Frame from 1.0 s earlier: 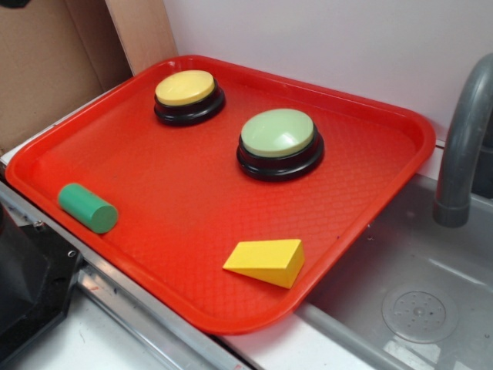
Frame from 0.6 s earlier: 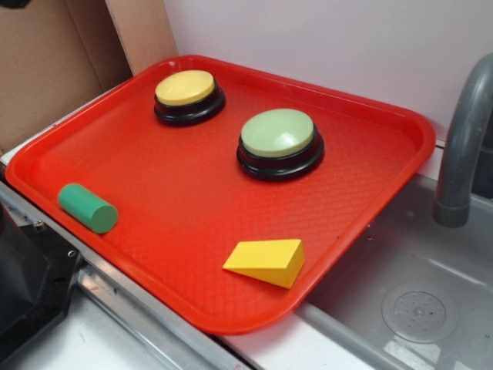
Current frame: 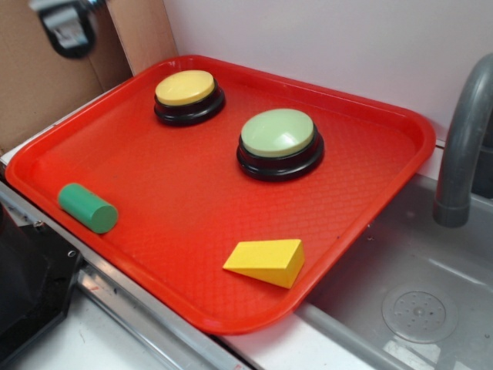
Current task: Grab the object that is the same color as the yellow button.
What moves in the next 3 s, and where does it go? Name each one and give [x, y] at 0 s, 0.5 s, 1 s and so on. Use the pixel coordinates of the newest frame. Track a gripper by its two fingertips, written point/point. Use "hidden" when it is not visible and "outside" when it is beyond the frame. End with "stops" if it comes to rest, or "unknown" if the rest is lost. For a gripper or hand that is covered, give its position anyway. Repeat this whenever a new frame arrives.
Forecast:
yellow wedge block: [270, 262] [270, 262] [270, 262] [270, 262] [270, 262] [265, 246] [204, 158]
robot's right gripper: [102, 18]/[100, 50] [223, 84]/[185, 129] [273, 160]/[234, 211] [300, 224]/[259, 274] [310, 258]/[273, 303] [311, 262]/[283, 300] [248, 156]/[235, 185]

